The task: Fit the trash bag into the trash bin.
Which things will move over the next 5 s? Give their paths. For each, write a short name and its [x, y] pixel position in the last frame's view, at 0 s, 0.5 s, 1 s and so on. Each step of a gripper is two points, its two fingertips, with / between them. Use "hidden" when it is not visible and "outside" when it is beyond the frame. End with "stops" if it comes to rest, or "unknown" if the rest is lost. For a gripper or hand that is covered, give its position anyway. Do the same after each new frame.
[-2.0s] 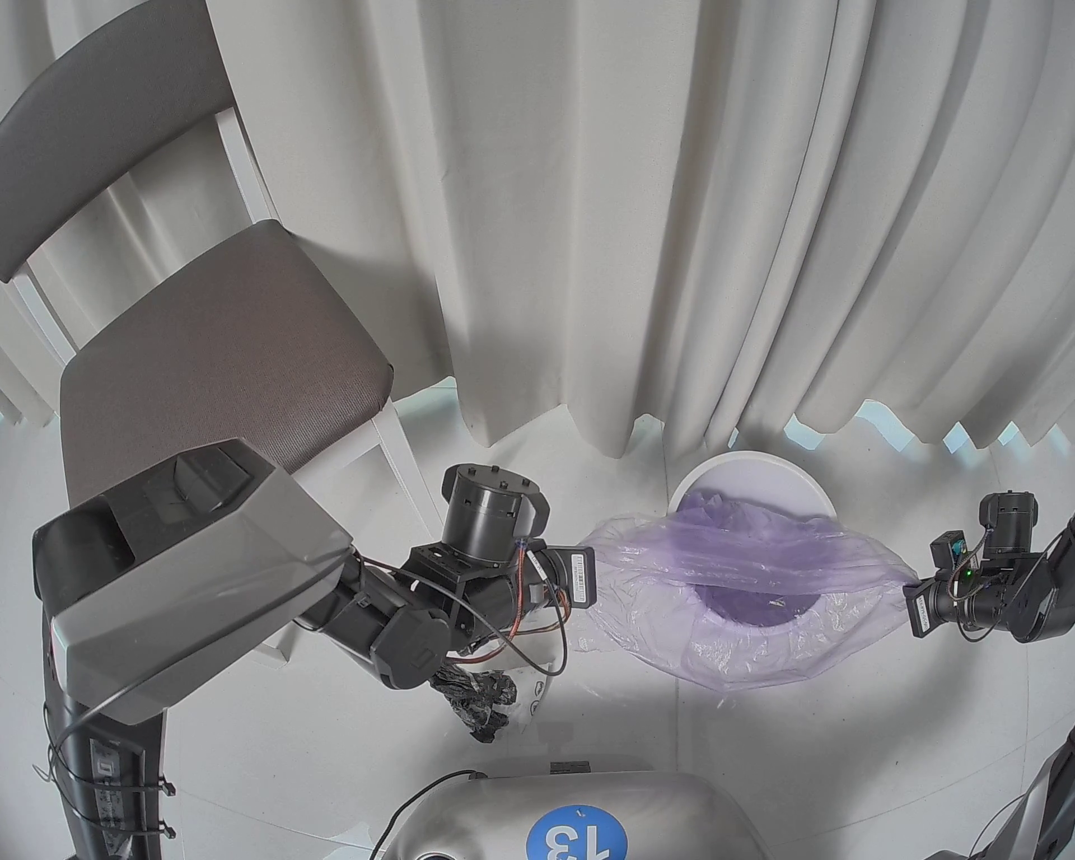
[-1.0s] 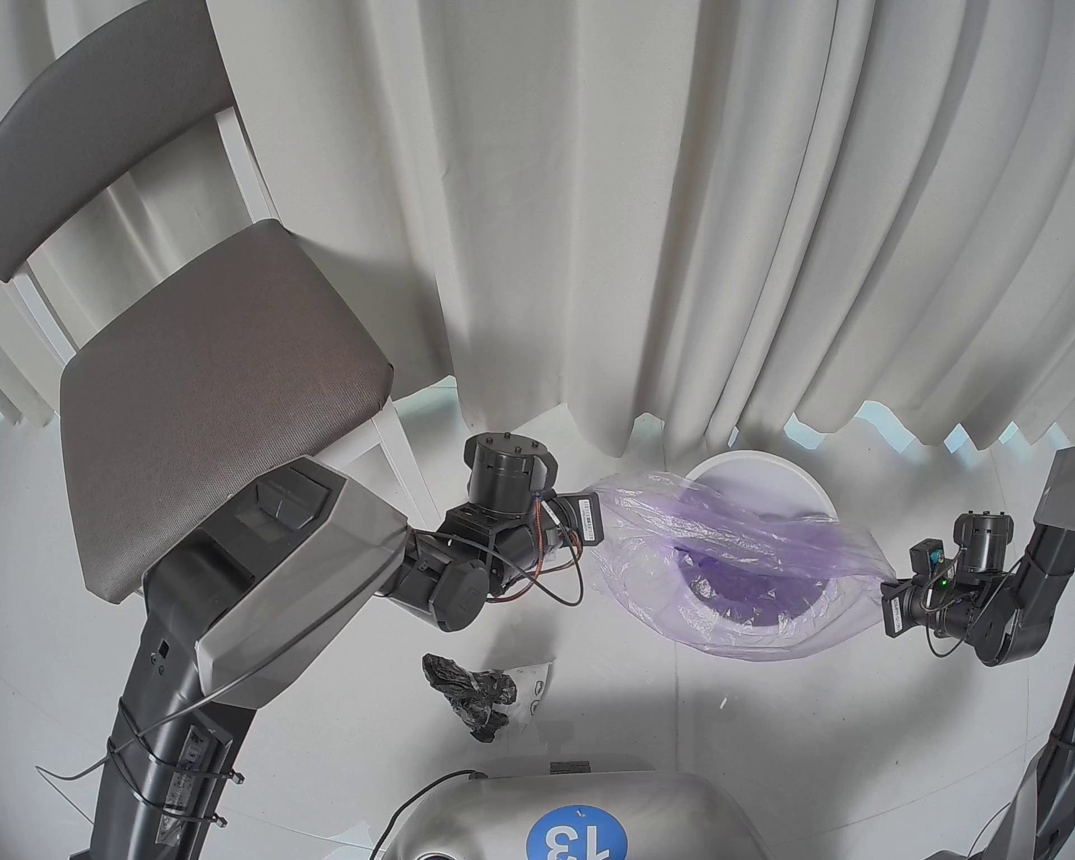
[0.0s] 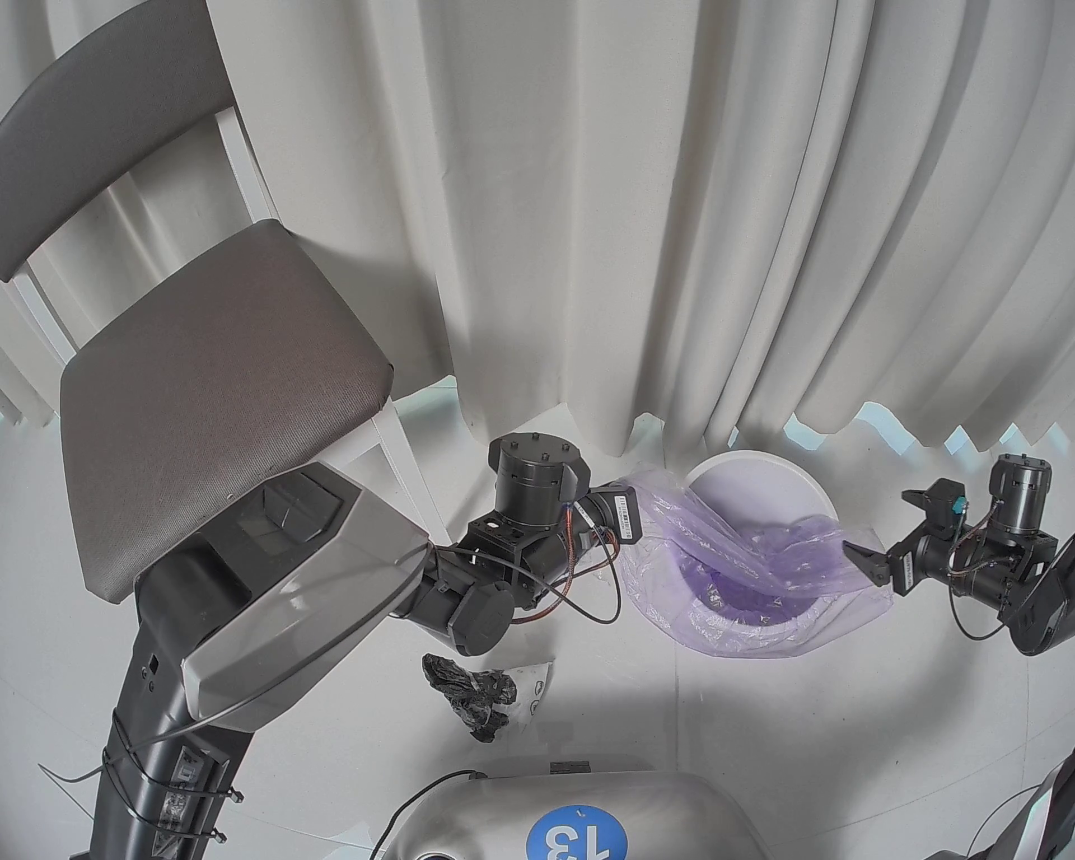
purple trash bag: [744, 569] [739, 569] [736, 569] [736, 568] [743, 550] [751, 526] stops
robot's left gripper: [622, 490]/[626, 490] [576, 489]/[650, 488] [549, 498]/[630, 496] [540, 497]/[622, 495] [526, 500]/[608, 497] [526, 500]/[608, 498] [542, 487]/[626, 490] [568, 470]/[651, 480] [575, 475]/[653, 490] [577, 487]/[652, 502] [579, 485]/[655, 500]
robot's right gripper: [835, 546]/[891, 497] [761, 595]/[811, 525] [733, 612]/[775, 553] [745, 545]/[747, 542] [742, 420]/[744, 418] [772, 398]/[774, 396] [767, 415]/[785, 398] [760, 436]/[805, 396] [809, 462]/[853, 420] [812, 488]/[854, 444] [816, 478]/[827, 467]

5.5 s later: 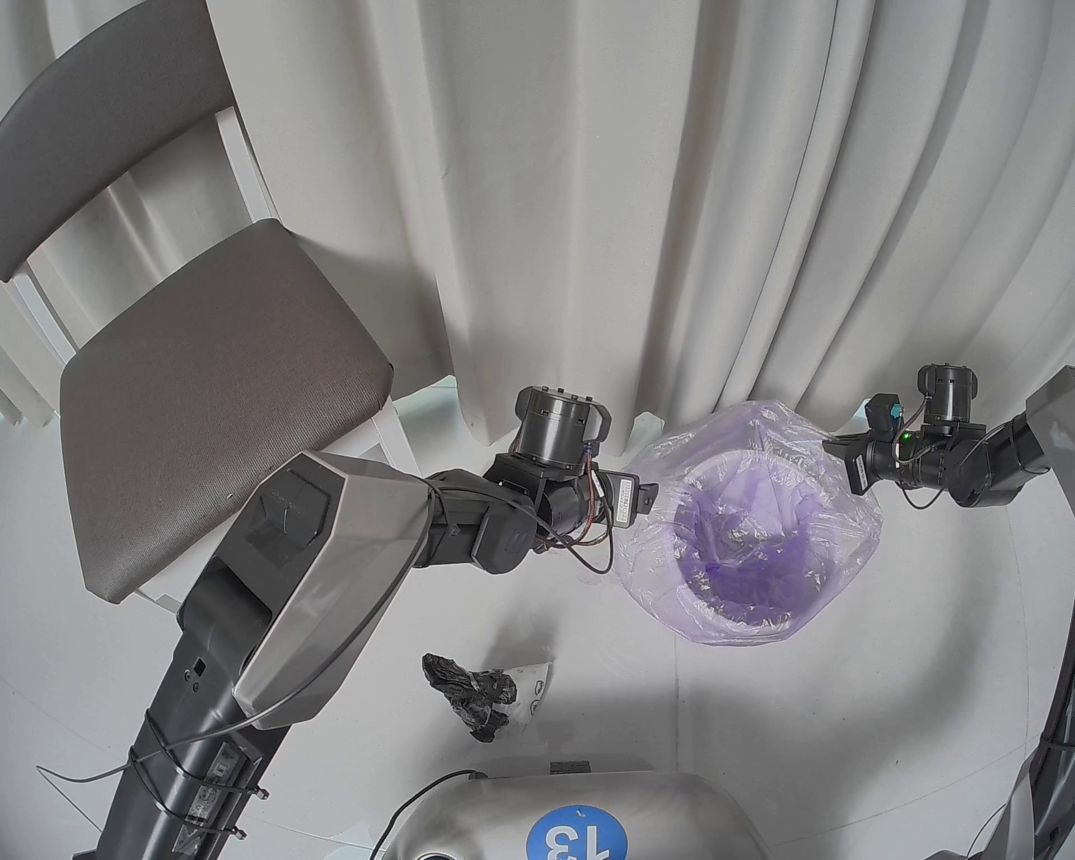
purple trash bag: [747, 527] [744, 533] [741, 537] [740, 541] [737, 550] [738, 558] [736, 557] stops
robot's left gripper: [577, 478]/[654, 492] [576, 478]/[651, 493] [563, 474]/[637, 487] [557, 479]/[629, 491] [558, 514]/[627, 528] [564, 549]/[632, 565] [551, 491]/[625, 501] [538, 543]/[615, 559] [542, 544]/[618, 564] [560, 527]/[631, 548] [547, 535]/[611, 556]
robot's right gripper: [829, 442]/[831, 440] [811, 484]/[850, 446] [822, 476]/[863, 437] [826, 481]/[867, 444] [819, 500]/[858, 465] [820, 510]/[860, 476] [854, 501]/[897, 471] [866, 541]/[911, 507] [854, 565]/[899, 530] [832, 575]/[876, 542] [806, 556]/[848, 528]

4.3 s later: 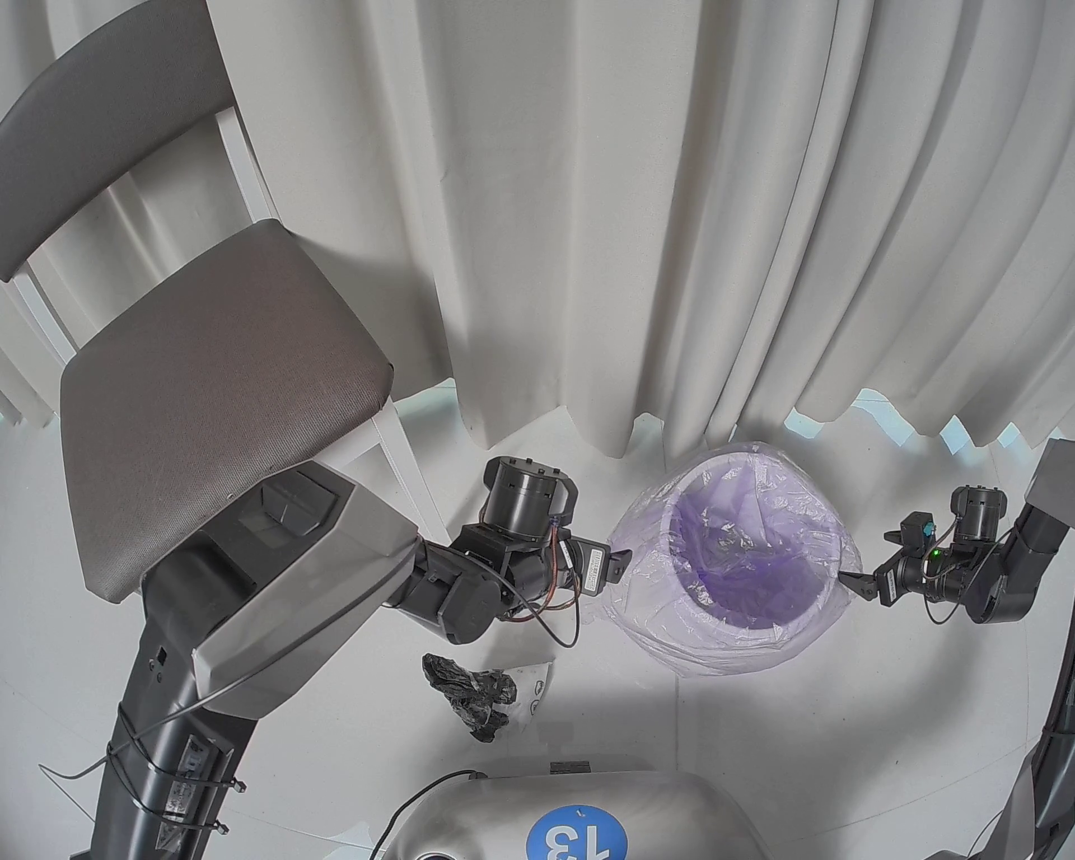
robot's left gripper: [555, 538]/[628, 560] [559, 536]/[624, 561] [530, 515]/[600, 530] [513, 552]/[591, 577] [535, 582]/[612, 619] [551, 592]/[623, 632] [564, 551]/[634, 584] [552, 501]/[620, 523] [561, 535]/[625, 560] [537, 511]/[605, 531] [488, 537]/[563, 561]
robot's right gripper: [840, 573]/[885, 538] [817, 559]/[859, 529] [808, 564]/[851, 534] [845, 580]/[890, 547] [856, 603]/[905, 559] [829, 639]/[880, 588] [810, 659]/[860, 611] [795, 607]/[846, 568] [788, 585]/[838, 555] [809, 596]/[860, 563] [828, 580]/[882, 539]

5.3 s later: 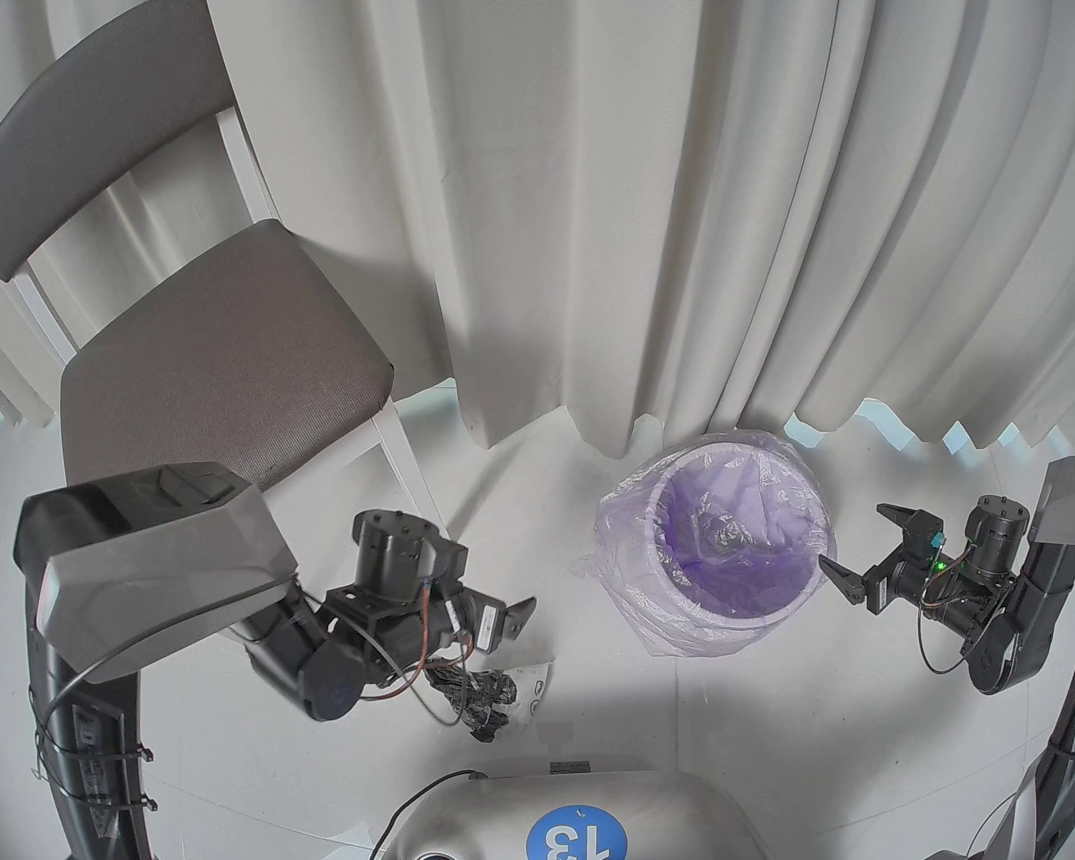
crumpled black and white wrapper: [489, 694] [489, 694] [491, 691] [493, 689] [499, 686] [499, 688] [498, 689] [497, 689] [492, 690] [485, 675] [536, 602]
robot's left gripper: [449, 585]/[526, 619] [402, 631]/[475, 672] [402, 692]/[465, 732] [429, 642]/[488, 683] [450, 631]/[507, 672] [463, 637]/[519, 680] [448, 640]/[501, 688] [453, 638]/[506, 687] [468, 668]/[472, 671] [478, 650]/[481, 653] [521, 582]/[526, 586]
robot's right gripper: [822, 556]/[878, 509] [793, 574]/[846, 521] [740, 525]/[805, 458] [740, 526]/[805, 458] [743, 531]/[809, 463] [745, 531]/[810, 463] [747, 534]/[812, 465] [750, 541]/[815, 472] [752, 541]/[817, 472] [746, 470]/[822, 412] [766, 502]/[842, 449]

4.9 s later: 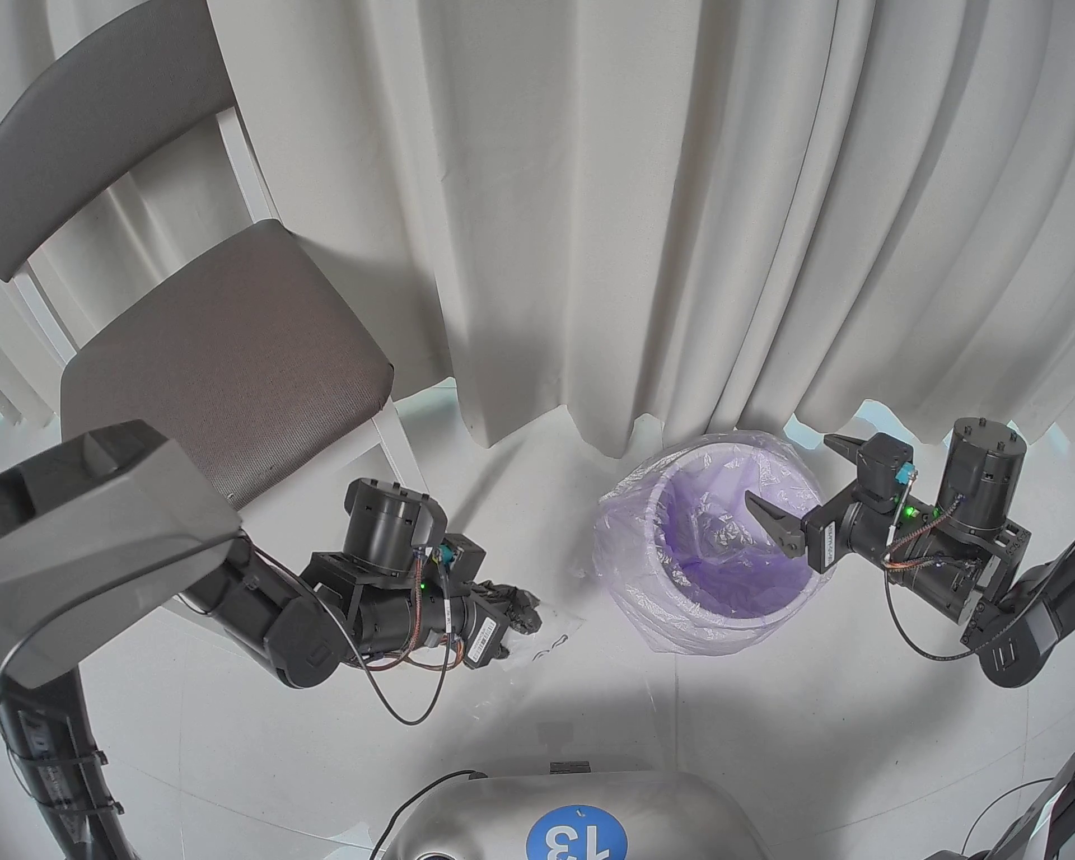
crumpled black and white wrapper: [519, 623] [606, 519] [697, 432] [747, 452] [747, 497] [726, 553] [726, 546] [719, 547] [723, 533] [722, 542] [716, 571]
robot's left gripper: [507, 599]/[511, 603] [601, 489]/[607, 494] [688, 405]/[693, 409] [743, 420]/[748, 424] [747, 470]/[752, 473] [713, 536]/[716, 540] [683, 531]/[687, 535] [706, 524]/[710, 528] [721, 501]/[725, 504] [709, 475]/[756, 511] [687, 440]/[762, 488]
robot's right gripper: [753, 499]/[829, 446] [817, 493]/[890, 446] [850, 497]/[919, 452] [882, 489]/[946, 446] [895, 480]/[958, 441] [896, 481]/[959, 443] [894, 486]/[957, 448] stops

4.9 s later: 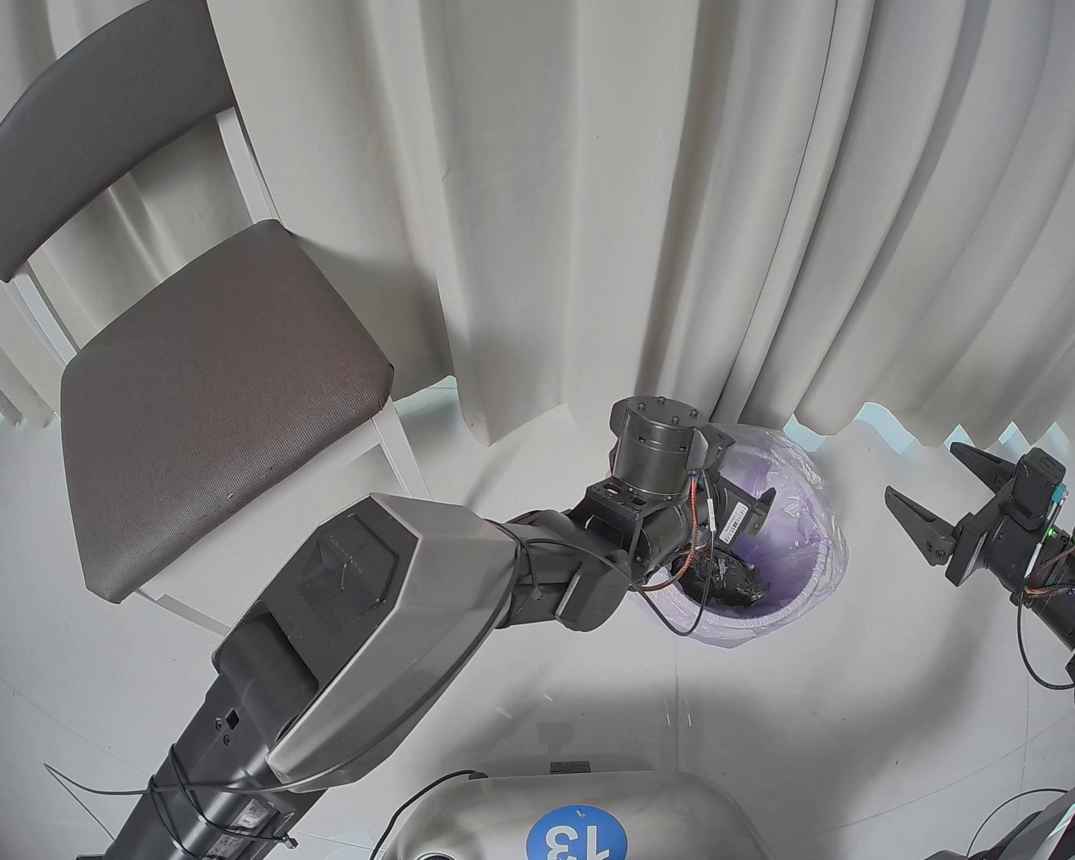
robot's left gripper: [694, 445]/[768, 495] [617, 474]/[696, 518] [511, 500]/[605, 543] [437, 471]/[549, 510] [407, 467]/[521, 505] [406, 484]/[516, 521] [410, 501]/[514, 534] [419, 526]/[519, 562] [453, 571]/[545, 620] [510, 576]/[586, 632] [551, 565]/[610, 621]
robot's right gripper: [891, 491]/[953, 450] [899, 516]/[962, 469] [881, 536]/[933, 476] [821, 585]/[859, 525] [801, 568]/[808, 555] [799, 561]/[801, 558] [789, 580]/[804, 556] [795, 582]/[832, 529] [811, 553]/[854, 502] [829, 509]/[878, 453] [844, 506]/[895, 448]

